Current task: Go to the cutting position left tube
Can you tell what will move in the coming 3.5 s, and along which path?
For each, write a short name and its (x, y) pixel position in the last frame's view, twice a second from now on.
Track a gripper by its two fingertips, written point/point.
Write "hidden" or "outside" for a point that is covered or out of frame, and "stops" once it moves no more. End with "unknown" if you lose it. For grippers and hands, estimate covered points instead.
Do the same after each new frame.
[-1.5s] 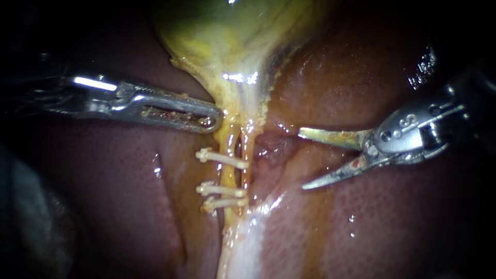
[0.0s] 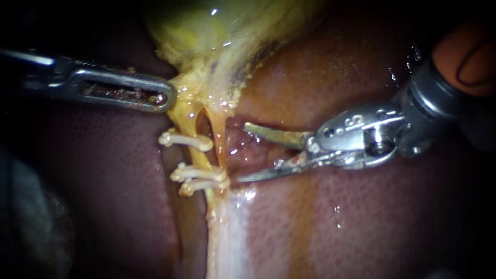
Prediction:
yellowish tube (cystic duct): (200, 157) (201, 158) (200, 159) (200, 159) (197, 161) (192, 162) (186, 163) (179, 164)
white surgical clip: (185, 141) (186, 143) (187, 144) (188, 144) (185, 145) (182, 146) (177, 148) (169, 146)
white surgical clip: (198, 174) (198, 175) (198, 176) (198, 177) (196, 181) (196, 181) (189, 185) (178, 186)
white surgical clip: (204, 185) (204, 186) (205, 187) (205, 187) (203, 188) (202, 189) (197, 193) (187, 195)
right gripper: (244, 126)/(236, 180) (219, 142)/(207, 190) (205, 151)/(193, 195) (197, 155)/(187, 197) (173, 156)/(170, 198) (155, 154)/(149, 194) (144, 160)/(138, 200) (129, 160)/(122, 200)

